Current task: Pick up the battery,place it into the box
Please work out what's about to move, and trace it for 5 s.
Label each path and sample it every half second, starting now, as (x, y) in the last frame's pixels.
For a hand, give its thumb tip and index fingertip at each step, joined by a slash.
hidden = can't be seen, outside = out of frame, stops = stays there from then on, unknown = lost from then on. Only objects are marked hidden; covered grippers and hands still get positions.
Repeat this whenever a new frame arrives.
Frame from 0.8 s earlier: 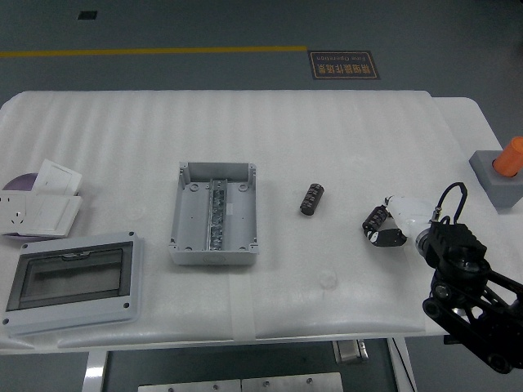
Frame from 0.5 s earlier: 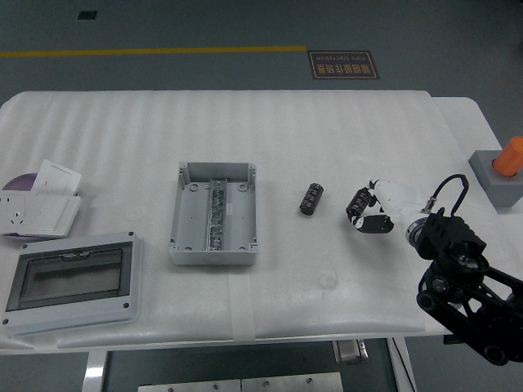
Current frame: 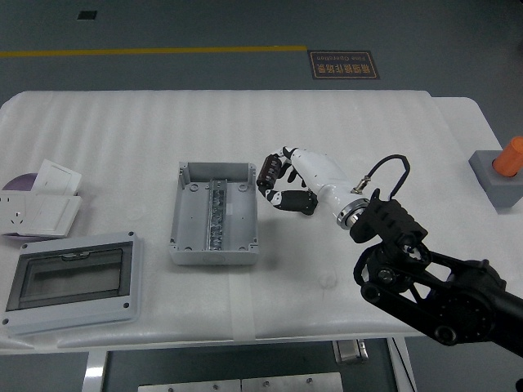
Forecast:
black cylindrical battery: (269, 172) (246, 203) (235, 221) (244, 221) (241, 221) (240, 221) (240, 221) (241, 221) (242, 221) (244, 222) (248, 224)
black cylindrical battery: (311, 199) hidden hidden (311, 199) (311, 199) (311, 199) (310, 201) (300, 198) (257, 183) (227, 208) (231, 225)
white five-fingered robot hand: (261, 189)/(276, 156) (244, 219)/(243, 181) (244, 211)/(242, 159) (298, 220)/(300, 176) (304, 217)/(311, 173) (299, 212)/(309, 175) (297, 211)/(307, 182) (289, 206)/(298, 183) (246, 194)/(254, 166) (218, 217)/(221, 175) (256, 206)/(262, 153)

